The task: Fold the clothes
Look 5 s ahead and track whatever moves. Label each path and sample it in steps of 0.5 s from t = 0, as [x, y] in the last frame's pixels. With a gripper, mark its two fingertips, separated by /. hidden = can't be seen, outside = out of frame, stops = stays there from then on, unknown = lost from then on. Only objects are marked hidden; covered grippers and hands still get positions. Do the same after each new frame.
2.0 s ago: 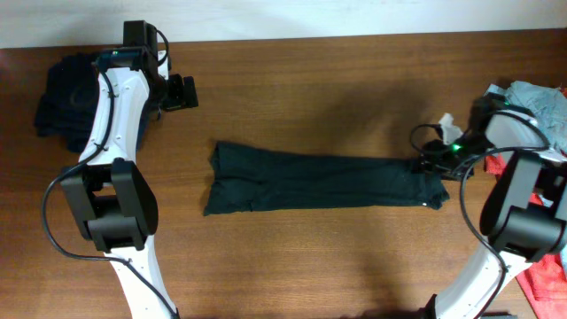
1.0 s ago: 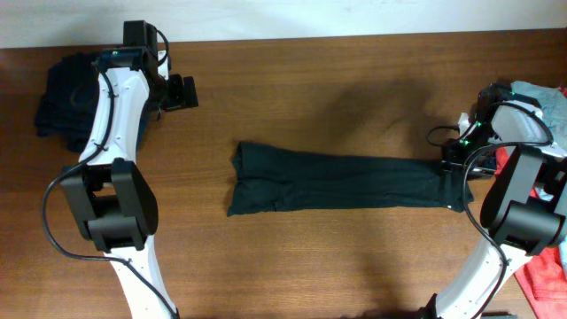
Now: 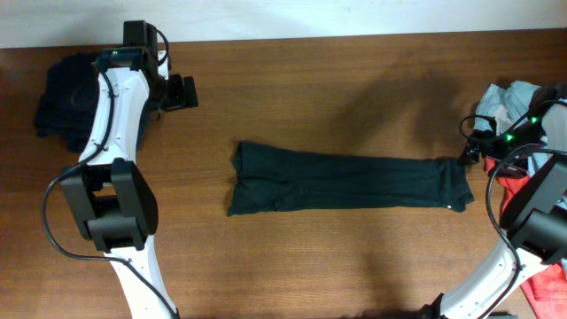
dark green garment: [341, 180] [341, 180] [341, 180] [347, 180] [350, 179] [336, 180] [327, 180] stops
robot's right gripper: [458, 163]/[488, 174] [448, 179]/[476, 189] [457, 185]/[467, 188] [473, 177]/[473, 178] [451, 160]/[452, 160] [398, 154]/[398, 154] [368, 158]/[368, 158] [355, 168]/[356, 167] [342, 171]/[343, 171] [327, 171]/[355, 166] [354, 171]/[381, 169]

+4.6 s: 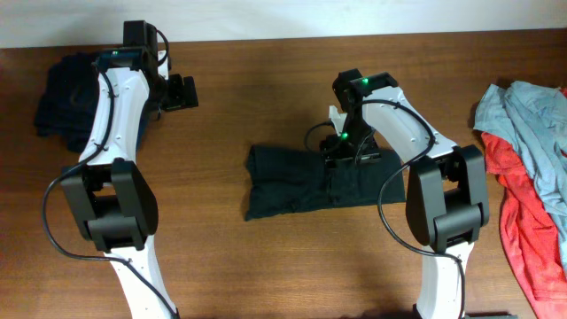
dark green garment: [322, 180] [322, 180] [322, 180] [323, 180] [327, 181] [358, 177] [373, 174] [362, 175] [352, 177] stops
robot's right gripper: [328, 173]/[356, 168] [362, 169]/[389, 168] [393, 163]/[417, 166] [387, 175]/[403, 179] [397, 181]/[398, 181] [437, 163]/[438, 164] [440, 148]/[441, 149] [401, 148]/[403, 148] [373, 154]/[375, 153] [343, 157]/[348, 156] [327, 156]/[332, 155]

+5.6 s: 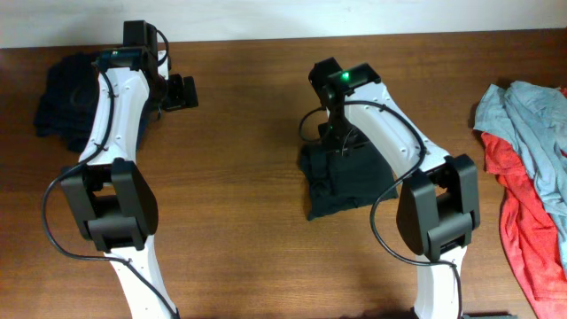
robot's right gripper: [342, 154]/[349, 152] [341, 158]/[348, 156] [334, 170]/[344, 168] [330, 178]/[342, 175] [325, 175]/[337, 173] [328, 174]/[340, 172] [330, 178]/[341, 177] [337, 165]/[338, 165] [335, 167]/[344, 166] [332, 176]/[342, 174] [328, 180]/[345, 178]

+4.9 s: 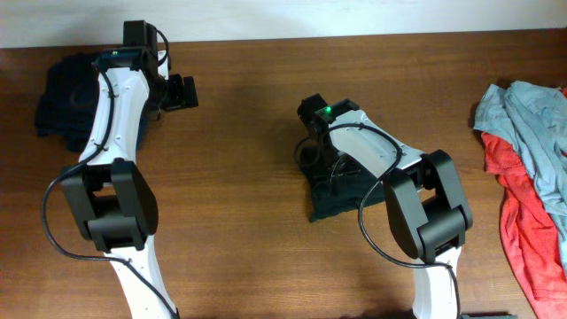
robot's right gripper: [328, 180]/[345, 177] [332, 179]/[339, 178] [337, 176]/[338, 176] [336, 170]/[336, 170] [331, 175]/[332, 175] [325, 179]/[326, 179] [320, 179]/[320, 179] [316, 180]/[317, 179] [299, 177]/[323, 171] [338, 133]/[338, 133] [318, 151]/[318, 151]

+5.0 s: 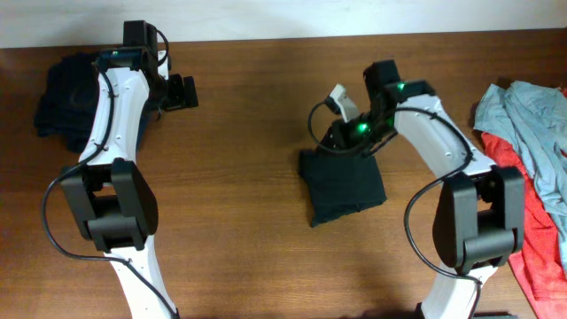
robot's right gripper: [318, 151]/[318, 151] [312, 157]/[313, 157] [312, 159]/[312, 159] [308, 159]/[308, 159] [313, 159]/[313, 159] [317, 199]/[317, 199] [323, 202]/[323, 202] [319, 201]/[319, 201] [350, 161]/[350, 161] [364, 167]/[365, 167] [363, 168]/[364, 168]

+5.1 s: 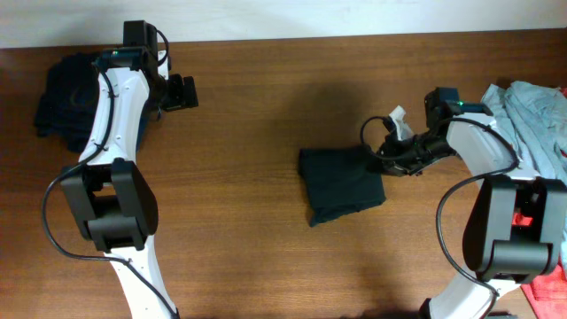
robot's left gripper: [153, 109]/[192, 101] [153, 109]/[192, 101] [156, 96]/[189, 89] [203, 116]/[237, 107] [262, 171]/[297, 170] [294, 190]/[327, 193] [312, 187]/[345, 187] [318, 189]/[338, 188] [318, 181]/[333, 182] [304, 163]/[320, 165] [266, 151]/[283, 153]
robot's right gripper: [368, 169]/[368, 169] [374, 203]/[376, 203] [388, 151]/[390, 151] [463, 135]/[496, 155] [485, 137]/[519, 160] stops

